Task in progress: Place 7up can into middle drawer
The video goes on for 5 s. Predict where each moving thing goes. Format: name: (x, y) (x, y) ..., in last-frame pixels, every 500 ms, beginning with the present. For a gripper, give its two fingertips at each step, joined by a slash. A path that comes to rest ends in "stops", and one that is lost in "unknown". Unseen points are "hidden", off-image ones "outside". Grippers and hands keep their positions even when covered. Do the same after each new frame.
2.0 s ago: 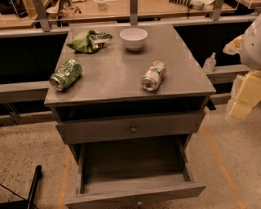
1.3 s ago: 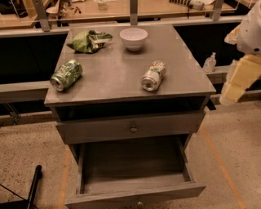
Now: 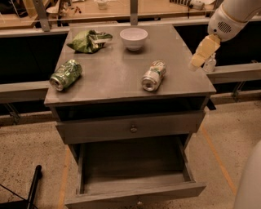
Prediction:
white 7up can: (154, 76) (154, 76) (160, 74) (165, 72) (165, 70) (163, 68) (157, 68) (154, 67) (149, 65) (145, 65) (145, 68)
robot gripper with yellow fingers: (192, 68)/(201, 43) (168, 71)/(182, 45) (149, 74)/(166, 49) (142, 75)/(159, 50) (146, 80)/(162, 53) (151, 84)/(165, 59) (154, 84)/(164, 64) (155, 82)/(163, 66) (153, 81)/(161, 64) (152, 81)/(159, 64) (153, 86)/(160, 67)

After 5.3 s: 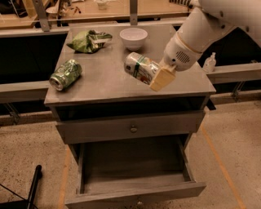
white 7up can: (144, 70) (155, 92) (157, 104) (166, 132) (169, 142) (171, 151) (172, 159) (170, 160) (162, 160) (156, 161) (154, 163)
robot gripper with yellow fingers: (153, 89)/(161, 69) (166, 113)/(173, 89) (168, 123)/(175, 100) (179, 149)/(181, 126) (182, 159)/(184, 137) (183, 169)/(186, 146) (181, 177)/(185, 154) (178, 177)/(182, 155) (169, 176)/(173, 156) (162, 175)/(166, 156) (158, 176)/(162, 155)

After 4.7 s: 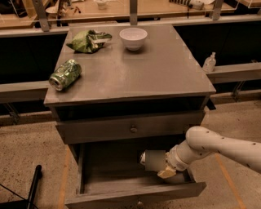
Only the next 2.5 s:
white 7up can: (154, 162) (155, 164) (155, 167) (161, 169) (169, 170) (171, 170)
robot gripper with yellow fingers: (159, 175)/(164, 156) (157, 176)/(162, 154) (154, 177)/(160, 152) (153, 176)/(159, 151) (162, 173)/(168, 152) (171, 172)/(177, 151)

